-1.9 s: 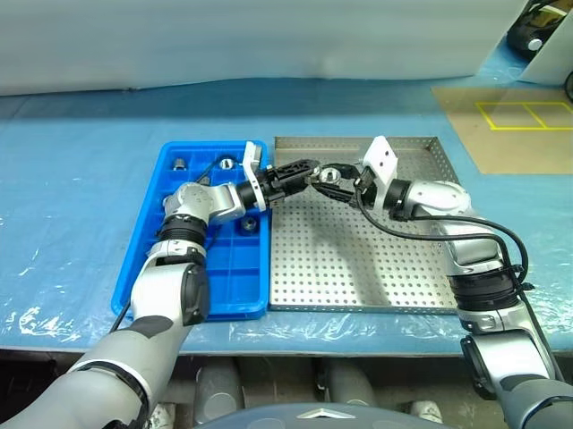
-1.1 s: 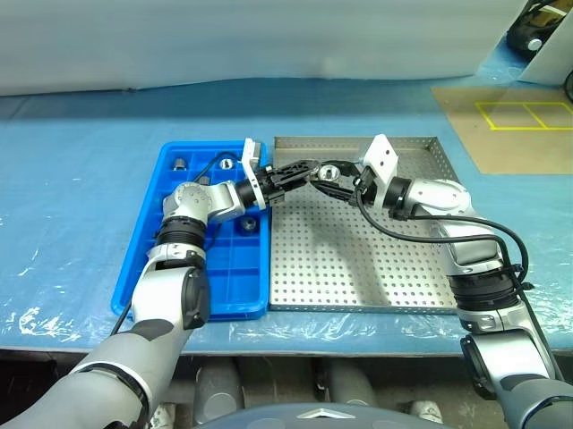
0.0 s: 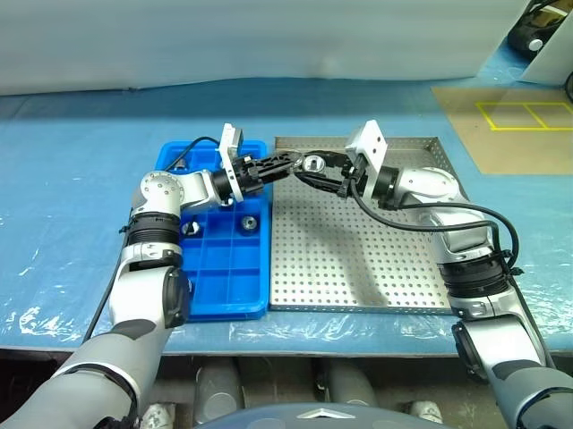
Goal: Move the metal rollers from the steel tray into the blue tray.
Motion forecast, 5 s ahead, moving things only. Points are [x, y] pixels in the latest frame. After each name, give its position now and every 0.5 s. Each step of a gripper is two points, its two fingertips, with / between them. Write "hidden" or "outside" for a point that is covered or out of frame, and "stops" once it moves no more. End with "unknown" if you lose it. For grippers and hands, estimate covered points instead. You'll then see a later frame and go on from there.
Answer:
metal roller: [313, 164] [346, 168] [345, 167] [357, 177] [399, 204] [417, 212] [413, 212] [408, 211] [405, 209] [406, 210] [410, 211]
metal roller: [294, 160] [244, 133] [253, 99] [296, 89] [326, 161] [333, 189] [347, 215] [342, 222] stops
left gripper: [300, 157]/[295, 166] [244, 130]/[252, 136] [252, 97]/[263, 103] [297, 85]/[305, 94] [329, 155]/[336, 168] [337, 183]/[342, 196] [351, 208]/[356, 223] [339, 186]/[351, 212] [327, 72]/[337, 102] [321, 86]/[328, 117] [316, 131]/[322, 163]
right gripper: [304, 155]/[294, 173] [341, 159]/[329, 177] [338, 158]/[327, 175] [350, 168]/[339, 184] [395, 196]/[382, 208] [412, 197]/[386, 218] [405, 183]/[381, 206] [406, 186]/[381, 208] [403, 182]/[378, 205] [405, 190]/[385, 209] [409, 201]/[394, 215]

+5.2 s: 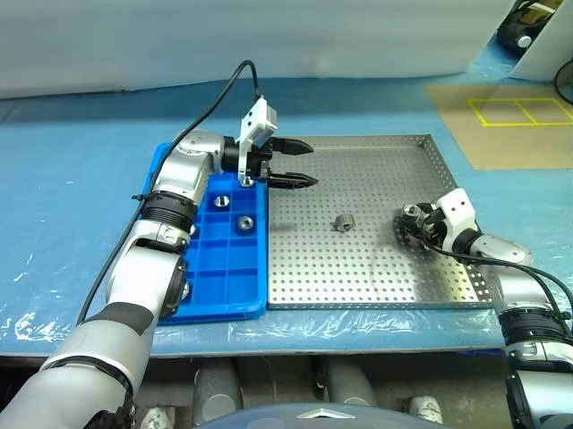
metal roller: [411, 212] [399, 203] [338, 195] [269, 220] [257, 252] [259, 262] [255, 272] [252, 279] [247, 281] [238, 283] [239, 283]
metal roller: [345, 223] [344, 223] [348, 224] [356, 227] hidden hidden hidden hidden [352, 225] [340, 221] [340, 220]
left gripper: [314, 149]/[319, 181] [287, 136]/[293, 165] [239, 134]/[248, 162] [221, 174]/[230, 204] [222, 201]/[225, 237] [214, 242]/[206, 288] [209, 251]/[202, 300] [229, 205]/[227, 249] [275, 155]/[272, 191] [295, 173]/[289, 208] [285, 179]/[280, 214]
right gripper: [411, 206]/[398, 217] [398, 197]/[386, 209] [338, 187]/[329, 205] [268, 209]/[263, 236] [255, 241]/[251, 268] [254, 252]/[254, 277] [251, 255]/[253, 283] [265, 228]/[264, 262] [335, 198]/[320, 223] [354, 209]/[334, 232] [343, 211]/[325, 232]

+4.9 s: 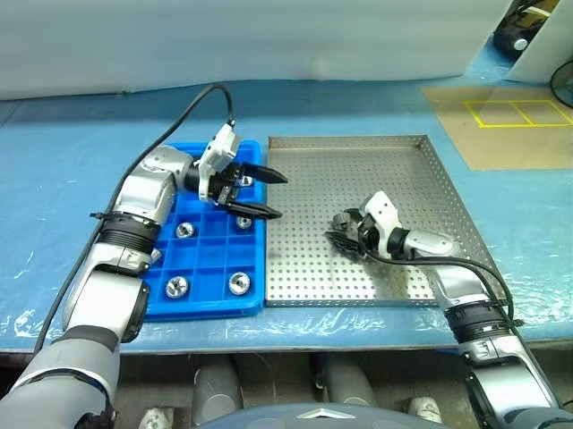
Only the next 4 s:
metal roller: [239, 283] [239, 283] [246, 282] [252, 280] [258, 277] [264, 275] [263, 273] [252, 276] [247, 278]
metal roller: [341, 221] [336, 219] [289, 220] [243, 220] [228, 229] [235, 240] [238, 241] [229, 248] [221, 246]
left gripper: [288, 181]/[282, 215] [273, 173]/[270, 206] [232, 188]/[236, 221] [191, 202]/[202, 235] [174, 212]/[189, 246] [176, 204]/[193, 237] [193, 183]/[206, 217] [241, 163]/[251, 191] [256, 170]/[266, 193]
right gripper: [345, 211]/[325, 233] [337, 213]/[324, 226] [290, 212]/[280, 229] [243, 212]/[236, 232] [224, 215]/[220, 241] [222, 217]/[221, 249] [251, 192]/[247, 226] [350, 170]/[333, 195] [359, 165]/[338, 189]

